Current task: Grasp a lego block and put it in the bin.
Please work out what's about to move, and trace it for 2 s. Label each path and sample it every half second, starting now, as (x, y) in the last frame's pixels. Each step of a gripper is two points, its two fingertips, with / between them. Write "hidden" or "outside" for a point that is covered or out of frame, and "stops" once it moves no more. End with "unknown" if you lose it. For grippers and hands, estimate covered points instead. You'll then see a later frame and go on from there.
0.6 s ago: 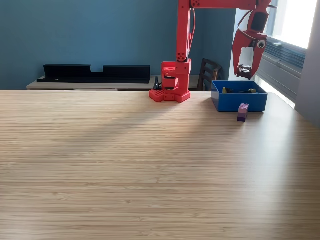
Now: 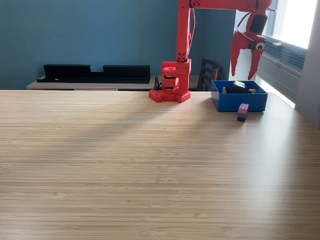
gripper: (235, 77)/(245, 79) (235, 78)/(244, 81) (228, 84)/(228, 84) (186, 91)/(186, 91) (180, 91)/(180, 91)

